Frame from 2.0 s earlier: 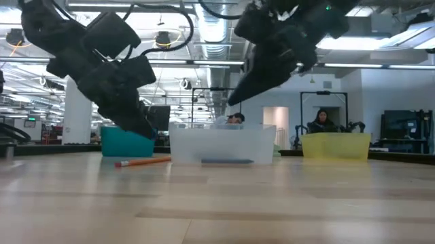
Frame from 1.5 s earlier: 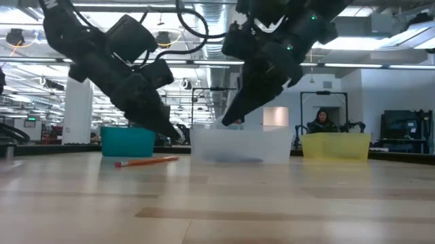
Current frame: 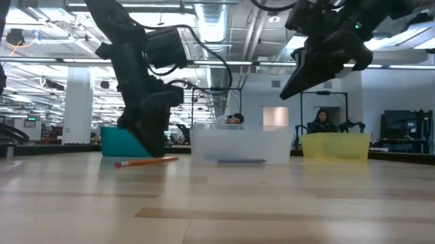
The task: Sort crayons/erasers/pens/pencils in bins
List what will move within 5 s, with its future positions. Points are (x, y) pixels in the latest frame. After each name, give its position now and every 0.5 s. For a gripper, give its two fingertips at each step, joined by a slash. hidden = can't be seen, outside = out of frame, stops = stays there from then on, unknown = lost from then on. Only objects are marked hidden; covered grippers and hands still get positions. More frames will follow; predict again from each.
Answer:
orange pencil: (146, 161) (122, 160) (113, 159) (108, 157) (104, 152) (103, 145) (116, 132) (128, 118) (136, 109) (135, 106) (134, 102)
robot's left gripper: (158, 155)/(162, 155) (143, 162)/(145, 163) (120, 160)/(119, 161) (123, 160)/(117, 163) (112, 168)/(112, 169) (110, 149)/(110, 149) (139, 128)/(139, 128) (154, 114)/(154, 113) (156, 107)/(156, 107) (158, 103)/(158, 102) (160, 101)/(159, 100)
robot's right gripper: (282, 98)/(282, 98) (283, 99)/(283, 99) (283, 99)/(283, 99) (283, 99)/(283, 99) (283, 99)/(283, 99) (282, 99)/(282, 99) (263, 82)/(260, 82) (223, 84)/(219, 79) (190, 101)/(186, 87) (187, 107)/(184, 95) (187, 103)/(186, 101)

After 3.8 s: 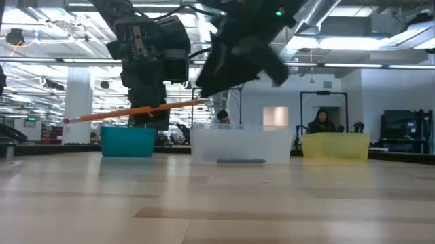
orange pencil: (136, 110) (135, 107) (134, 104) (133, 100) (173, 99) (199, 84) (204, 47) (209, 9) (209, 6) (209, 3) hidden
robot's left gripper: (155, 109)/(155, 109) (157, 103)/(157, 103) (159, 101)/(159, 101) (164, 108)/(163, 99) (164, 70)/(160, 61) (160, 24)/(157, 19) (160, 1)/outside outside outside outside outside
robot's right gripper: (202, 98)/(199, 87) (186, 110)/(183, 95) (186, 104)/(185, 99) (186, 102)/(185, 99) (201, 109)/(201, 107) (247, 100)/(247, 98) (234, 72)/(235, 72) (210, 20)/(210, 21) (208, 4)/(208, 6) (207, 0)/(208, 2) outside

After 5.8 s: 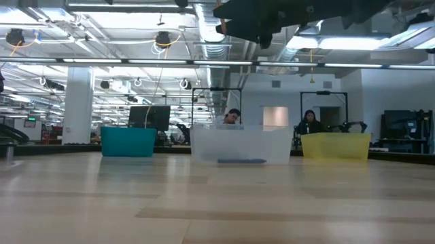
robot's left gripper: outside outside outside outside outside outside outside (46, 32)/(45, 29) (158, 34)/(158, 34) (170, 66)/(170, 66) (178, 124)/(178, 124)
robot's right gripper: (212, 15)/(216, 30) (244, 22)/(245, 25) (265, 54)/(265, 54) (267, 60)/(267, 60) (266, 59)/(266, 59) (267, 62)/(266, 62) (267, 62)/(267, 62) (265, 75)/(265, 75) (255, 79)/(255, 79) (278, 68)/(278, 68) (295, 124)/(295, 124)

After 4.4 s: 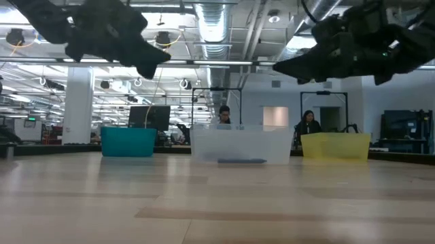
robot's left gripper: (169, 54)/(169, 54) (181, 114)/(181, 114) (181, 131)/(181, 131) (179, 115)/(179, 115) (165, 59)/(165, 59) (143, 55)/(143, 55) (123, 48)/(123, 48) (122, 57)/(122, 57) (122, 70)/(122, 70) stops
robot's right gripper: (272, 66)/(272, 66) (292, 116)/(292, 116) (290, 134)/(290, 134) (290, 115)/(289, 115) (305, 78)/(305, 78) (329, 61)/(329, 61) (337, 69)/(337, 69) (334, 69)/(334, 69) (333, 73)/(334, 73) stops

